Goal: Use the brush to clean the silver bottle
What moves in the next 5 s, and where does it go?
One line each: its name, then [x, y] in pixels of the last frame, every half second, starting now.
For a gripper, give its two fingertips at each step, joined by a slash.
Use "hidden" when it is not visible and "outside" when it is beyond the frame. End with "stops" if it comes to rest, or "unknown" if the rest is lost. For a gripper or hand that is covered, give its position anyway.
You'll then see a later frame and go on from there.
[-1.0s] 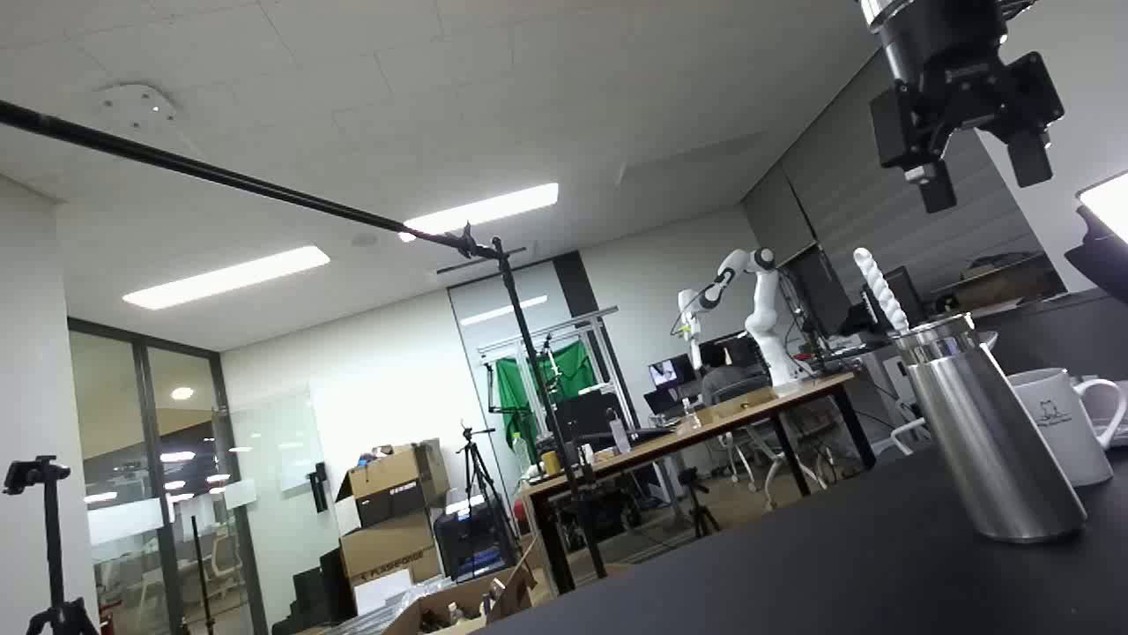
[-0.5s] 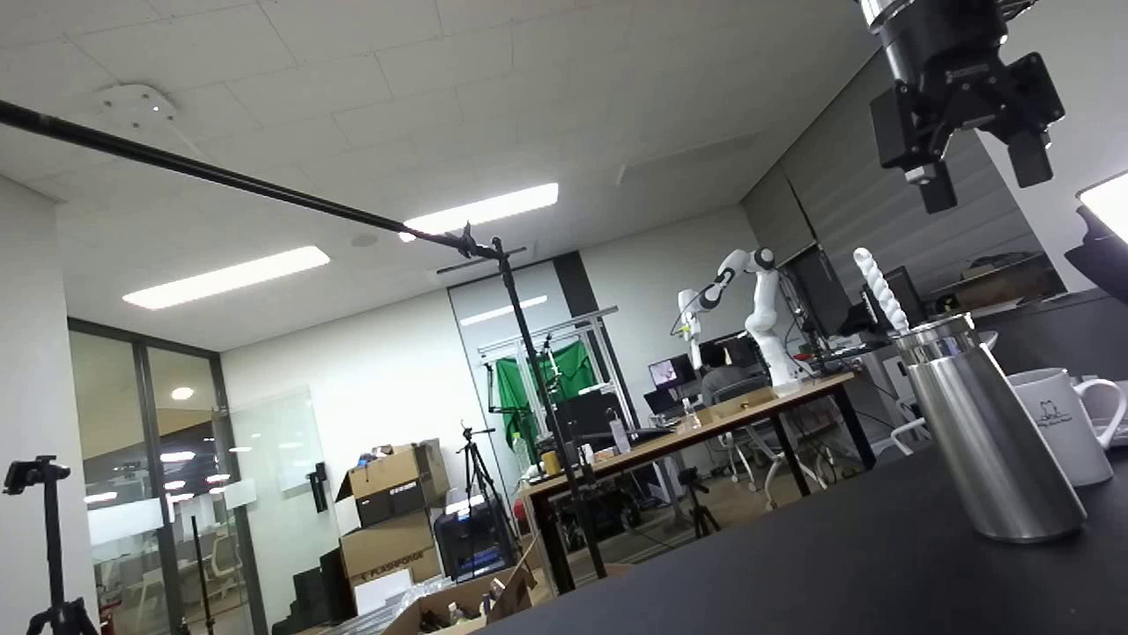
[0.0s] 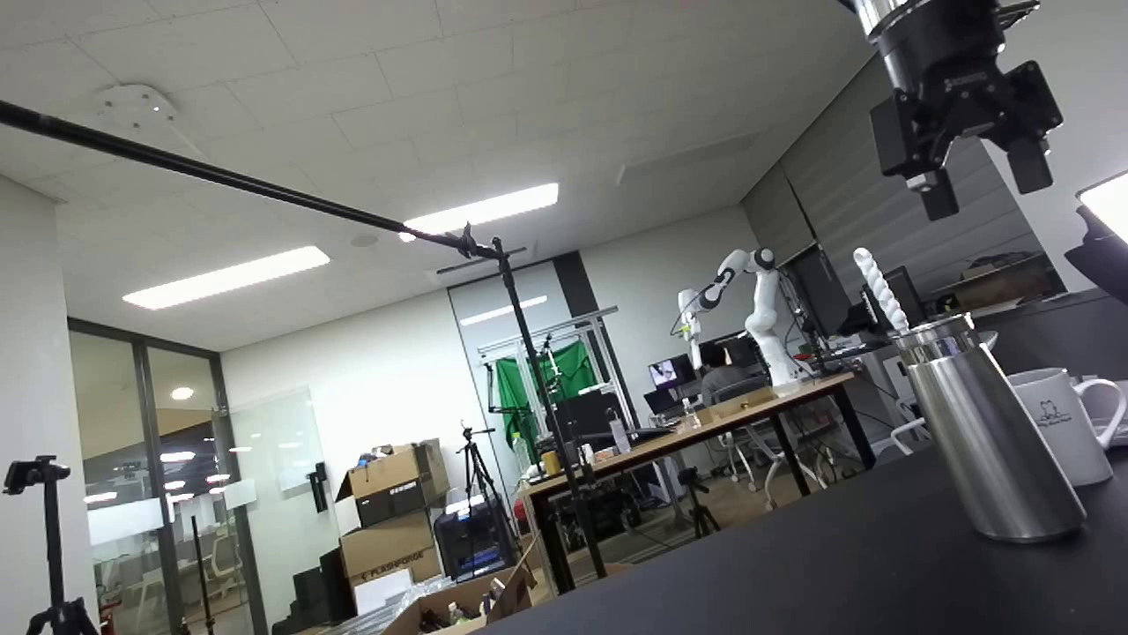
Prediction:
white twisted-handle brush: [938, 379] [938, 379] [938, 379] [938, 379] [938, 379] [939, 372] [936, 341] [921, 299] [962, 367] [955, 363] [948, 360]
silver bottle: [989, 429] [989, 429] [989, 429] [989, 429] [989, 429] [990, 429] [991, 429] [992, 429] [994, 427] [979, 427] [965, 427]
gripper: [1032, 191]/[950, 215] [977, 263]/[907, 287] [917, 233]/[860, 263] [897, 240]/[842, 268] [889, 287]/[854, 303] [899, 302]/[889, 306] [884, 262]/[874, 266] [873, 226]/[863, 229] [928, 294]/[917, 298] [872, 251]/[863, 255] [915, 287]/[905, 291]

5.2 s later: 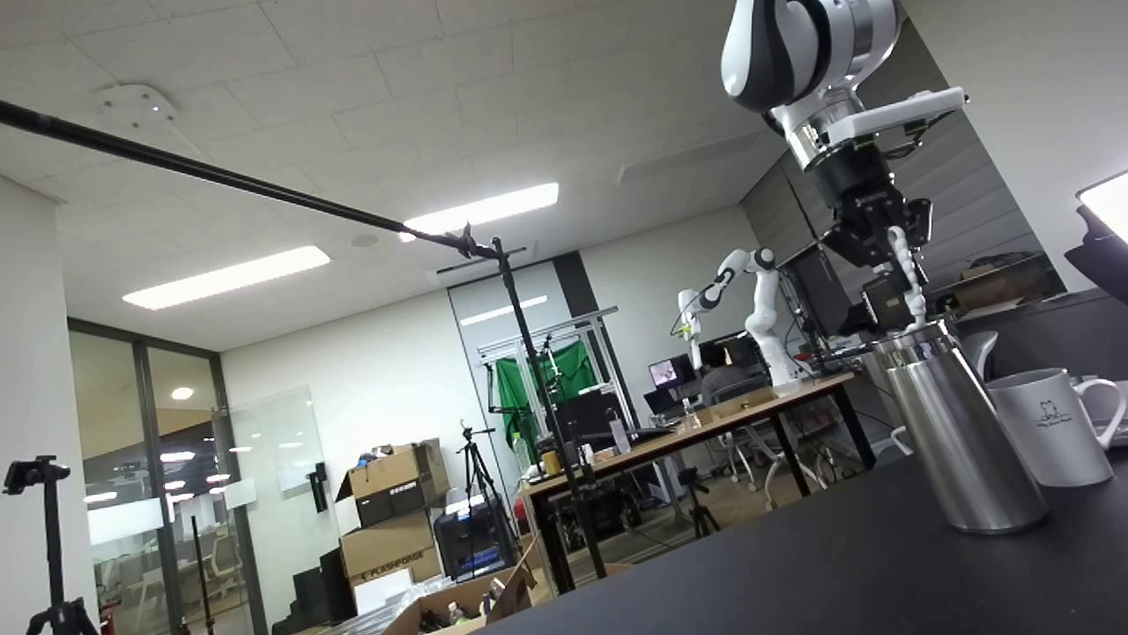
white twisted-handle brush: [945, 358] [931, 336] [918, 313] [930, 333] [945, 360] [897, 305] [916, 330] [939, 357] [934, 347] [930, 340] [931, 356]
gripper: [916, 288]/[905, 291] [876, 242]/[866, 246] [875, 231]/[866, 233] [929, 296]/[919, 298] [901, 288]/[891, 290] [853, 229]/[844, 231] [895, 276]/[885, 278] [893, 283]/[884, 285] [845, 215]/[837, 217] [887, 270]/[879, 272] [888, 288]/[880, 290]

